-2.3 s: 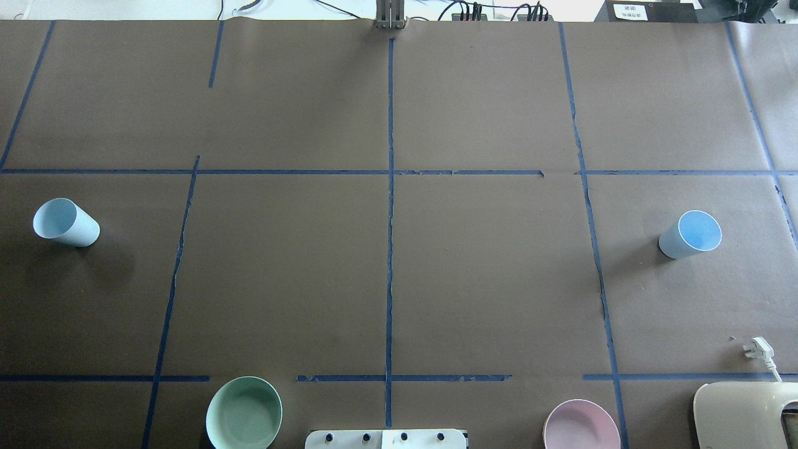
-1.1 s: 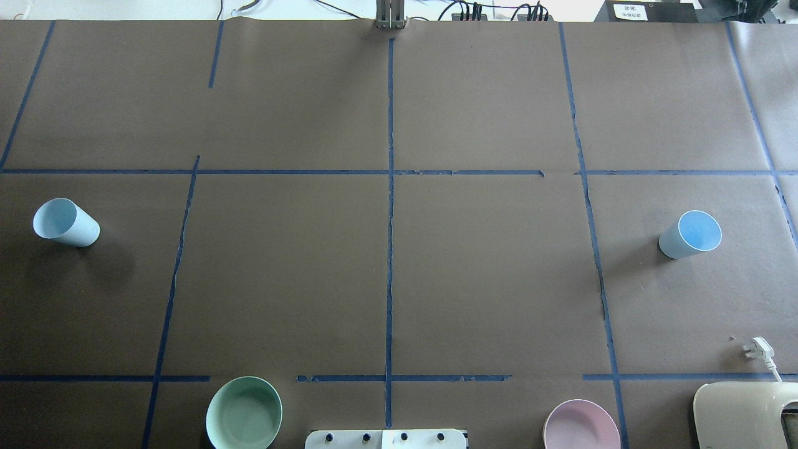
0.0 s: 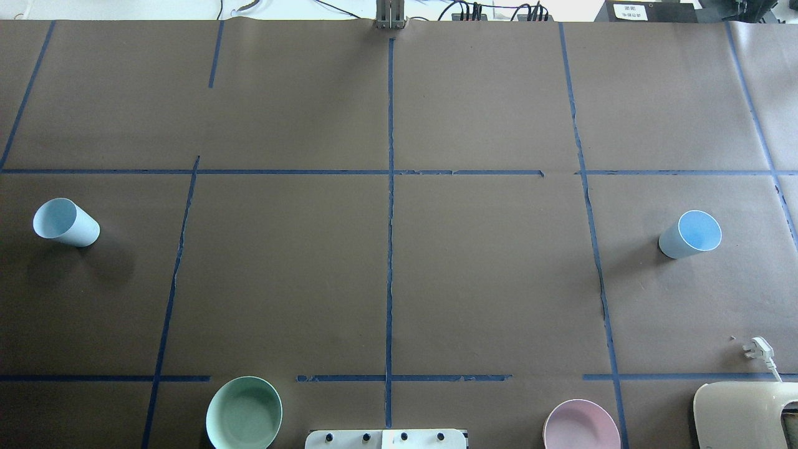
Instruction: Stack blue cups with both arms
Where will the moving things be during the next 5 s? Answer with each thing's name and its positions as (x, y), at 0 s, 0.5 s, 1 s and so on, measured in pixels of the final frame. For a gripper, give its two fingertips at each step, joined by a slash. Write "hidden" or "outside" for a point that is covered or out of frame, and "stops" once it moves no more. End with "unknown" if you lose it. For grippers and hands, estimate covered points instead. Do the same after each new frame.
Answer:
pale blue cup: (66, 222) (66, 222) (66, 222) (66, 222) (66, 222) (66, 222) (66, 222) (66, 222) (68, 221) (89, 211) (137, 190)
robot's left gripper: outside outside outside outside outside outside (3, 213)/(43, 213) (18, 224)/(59, 226) (40, 224)/(61, 224) (74, 214)/(75, 213) (116, 187)/(118, 186)
robot's right gripper: outside (760, 173)/outside (724, 214)/(770, 218) (709, 227)/(754, 229) stops

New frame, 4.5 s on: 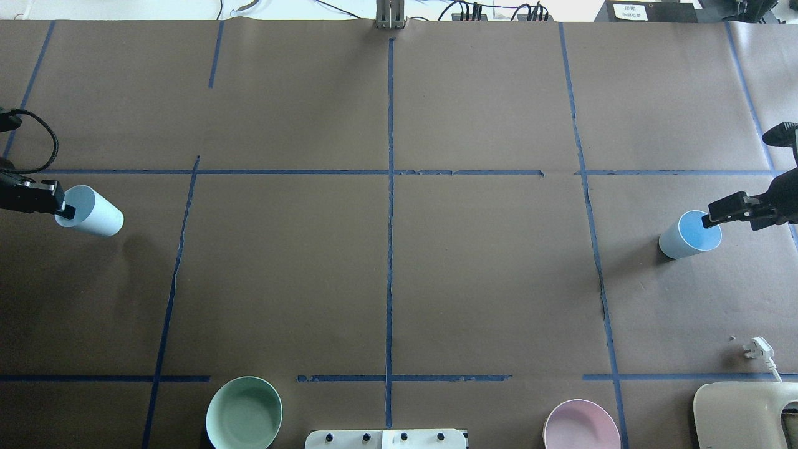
pale blue cup: (90, 211) (138, 190) (194, 185) (246, 198) (296, 216) (341, 232) (370, 239) (383, 241) stops
blue cup: (691, 234) (691, 234) (691, 234) (691, 234) (687, 230) (685, 210) (684, 185) (679, 172) (673, 168) (666, 163) (583, 163)
robot's left gripper: (75, 213)/(76, 213) (117, 186)/(118, 186) (175, 191)/(177, 191) (232, 206)/(234, 205) (279, 228)/(281, 228) (325, 234)/(327, 234) (359, 241)/(361, 241) (366, 244)/(368, 244) (362, 245)/(377, 244) (332, 234)/(382, 229) (281, 228)/(334, 224)
robot's right gripper: (705, 223)/(750, 225) (707, 225)/(752, 228) (703, 228)/(748, 231) (692, 236)/(734, 238) (696, 238)/(707, 238) (698, 216)/(699, 216) (697, 187)/(699, 187) (694, 180)/(696, 180) (696, 177)/(698, 178) (691, 173)/(692, 174) (603, 171)/(605, 171)

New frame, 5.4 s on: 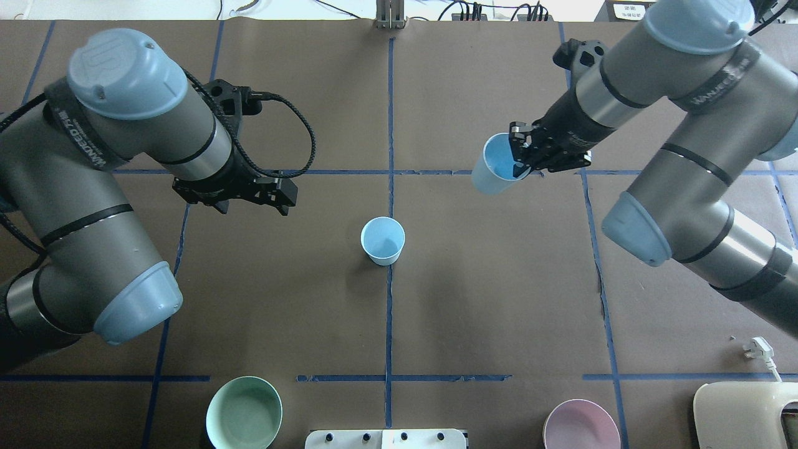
blue cup: (500, 163) (448, 188) (405, 212) (386, 227) (381, 229) (382, 235) stops
robot's left gripper: (233, 209)/(288, 211) (161, 182)/(215, 191) (63, 147)/(117, 164) outside/(31, 140) outside outside outside outside outside outside outside
robot's right gripper: (520, 174)/(522, 174) (461, 186)/(463, 186) (425, 221)/(427, 222) (408, 229)/(410, 230) (402, 229)/(404, 230) (392, 227)/(409, 228) (391, 199)/(442, 205) (512, 155)/(565, 152) (668, 129)/(717, 118) (794, 138)/outside outside

